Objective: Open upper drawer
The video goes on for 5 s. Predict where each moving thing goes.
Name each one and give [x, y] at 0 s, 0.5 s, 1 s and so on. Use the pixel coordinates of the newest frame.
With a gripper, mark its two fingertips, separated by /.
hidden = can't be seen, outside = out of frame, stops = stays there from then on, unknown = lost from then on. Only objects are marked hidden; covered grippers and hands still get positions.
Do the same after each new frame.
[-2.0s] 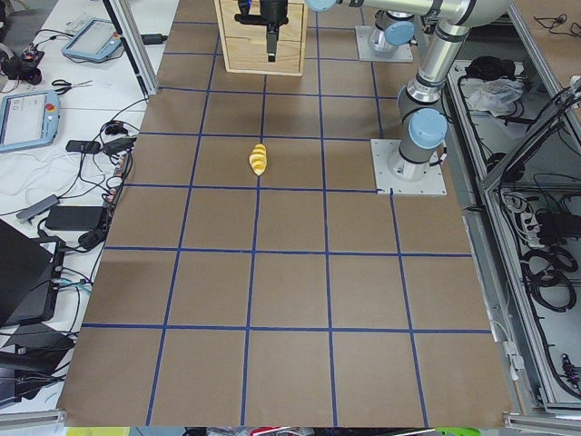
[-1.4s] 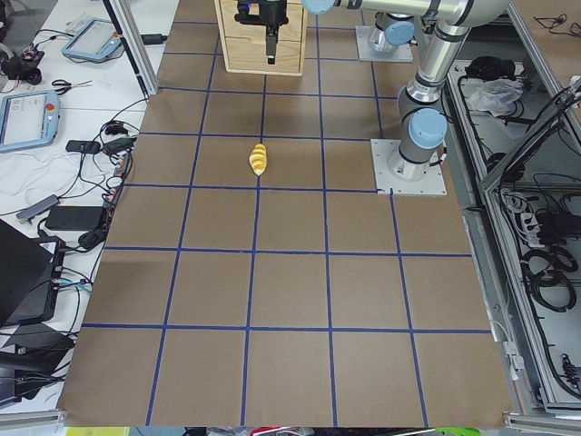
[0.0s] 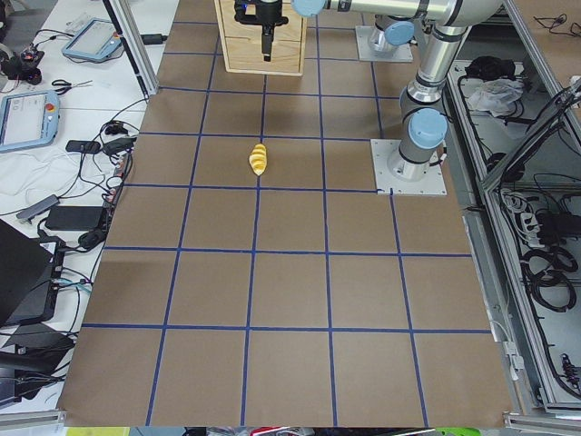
gripper: [267, 60]/[267, 54] [264, 52]/[263, 46] [264, 47]/[262, 42] [264, 43]/[262, 38] [263, 43]/[262, 39] [262, 44]/[261, 40] [261, 45]/[260, 41] [260, 49]/[259, 45] [258, 52]/[257, 47] [256, 54]/[255, 49] [252, 59]/[251, 54]

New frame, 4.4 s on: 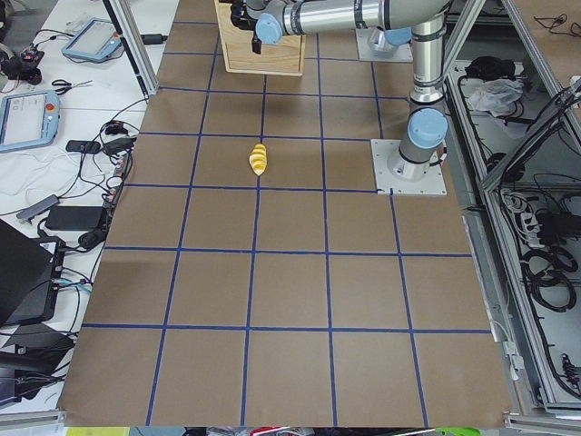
wooden drawer with black handle: [261, 15] [260, 19] [260, 24] [260, 28] [259, 34] [258, 38] stops
gripper: [257, 53]/[256, 48] [253, 58]/[252, 53] [249, 63]/[249, 58] [246, 67]/[246, 62] [243, 73]/[243, 67] [242, 77]/[242, 72] [242, 79]/[242, 74] [249, 76]/[249, 70] [256, 73]/[256, 67] [261, 71]/[261, 65] [266, 70]/[266, 64]

